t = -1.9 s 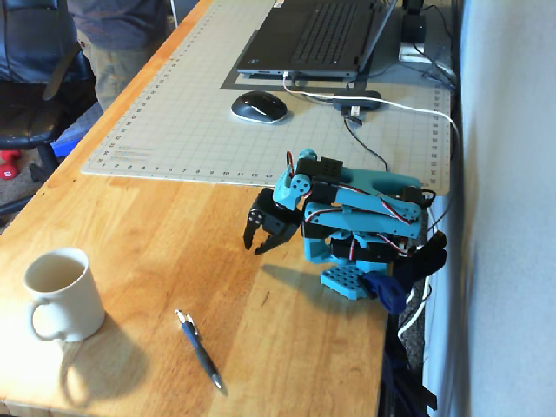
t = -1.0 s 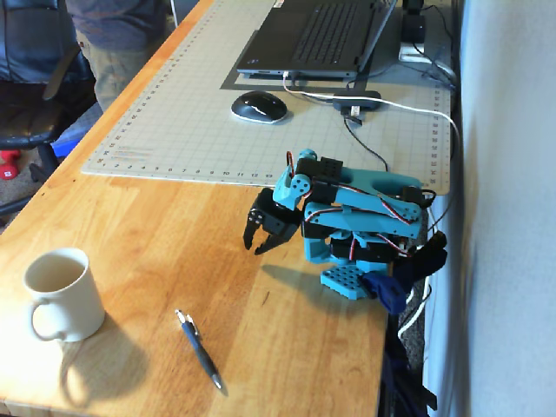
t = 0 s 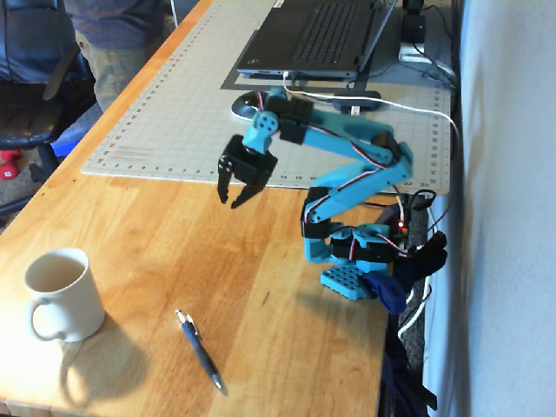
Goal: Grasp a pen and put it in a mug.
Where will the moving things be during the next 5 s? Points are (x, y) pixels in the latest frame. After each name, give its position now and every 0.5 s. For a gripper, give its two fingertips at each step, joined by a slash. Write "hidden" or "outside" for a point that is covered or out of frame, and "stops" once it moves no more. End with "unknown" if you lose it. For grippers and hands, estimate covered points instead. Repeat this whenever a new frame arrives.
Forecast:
black robot gripper: (223, 202)/(233, 208) (222, 180)/(230, 184) (201, 196)/(207, 202) (191, 227)/(194, 232) (175, 262)/(185, 265) (168, 286)/(183, 285) (162, 306)/(183, 302) (167, 319)/(192, 310) (174, 338)/(199, 327) (180, 348)/(204, 336) (182, 349)/(204, 337)

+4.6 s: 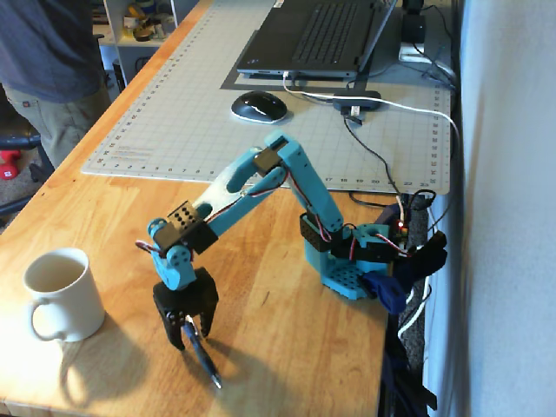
blue and black pen: (199, 349) (199, 349) (199, 349) (199, 349) (190, 346) (150, 336) (81, 284) (41, 228) (35, 234) (7, 234) (17, 259)
black robot gripper: (182, 349)/(205, 336) (182, 350)/(204, 337) (182, 350)/(203, 338) (182, 350)/(202, 339) (175, 342)/(190, 334) (137, 328)/(149, 324) (71, 272)/(82, 273) (30, 220)/(31, 213) (23, 233)/(24, 225) (0, 230)/(0, 223) (3, 256)/(2, 248)

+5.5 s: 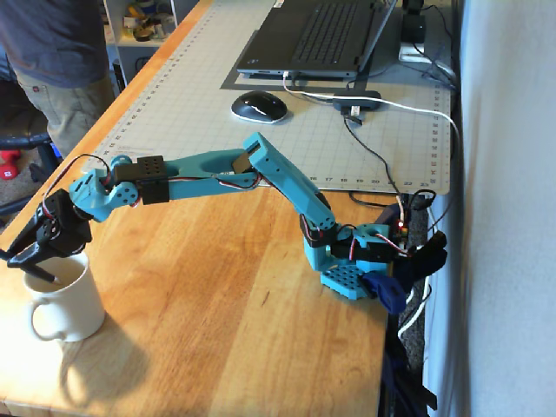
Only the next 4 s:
blue and black pen: (23, 264) (46, 271) (47, 275) stops
black robot gripper: (9, 265)/(6, 255) (9, 271)/(9, 251) (22, 230)/(36, 226) (56, 210)/(77, 216) (121, 220)/(138, 227) (181, 232)/(192, 239) (213, 247)/(218, 252) (234, 254)/(241, 257) (247, 254)/(255, 256)

